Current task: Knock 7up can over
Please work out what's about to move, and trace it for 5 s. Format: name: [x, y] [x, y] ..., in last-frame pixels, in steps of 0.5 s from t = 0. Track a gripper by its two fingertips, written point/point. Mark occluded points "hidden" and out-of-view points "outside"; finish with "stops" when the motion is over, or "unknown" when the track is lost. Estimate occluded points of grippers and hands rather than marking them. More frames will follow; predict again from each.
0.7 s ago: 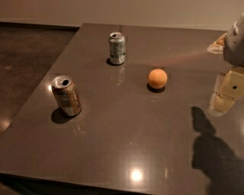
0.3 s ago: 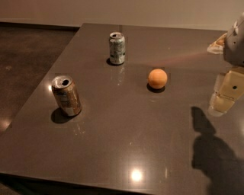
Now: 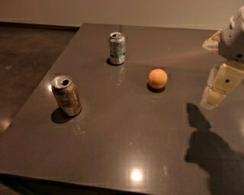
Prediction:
silver-green 7up can: [117, 48] [117, 48] [117, 48] [117, 48] [117, 48] [117, 48] [116, 48] [115, 48] [115, 45] [118, 43] [122, 52]
robot gripper: [207, 106]/[204, 46] [177, 86]/[188, 36] [152, 68]/[172, 29] [130, 54]/[156, 25] [114, 51]/[140, 27] [105, 49]/[129, 30] [105, 47]/[124, 33] [106, 45]/[119, 36] [107, 40]/[118, 34] [110, 39]/[121, 32] [114, 50]/[123, 41]

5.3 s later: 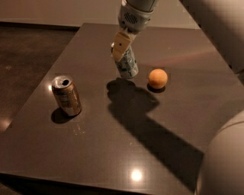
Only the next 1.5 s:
silver-green 7up can: [125, 60] [120, 65] [115, 71] [112, 74]
robot gripper: [116, 58]/[124, 49] [116, 67]/[122, 56] [115, 76]/[120, 63] [115, 82]/[119, 68]

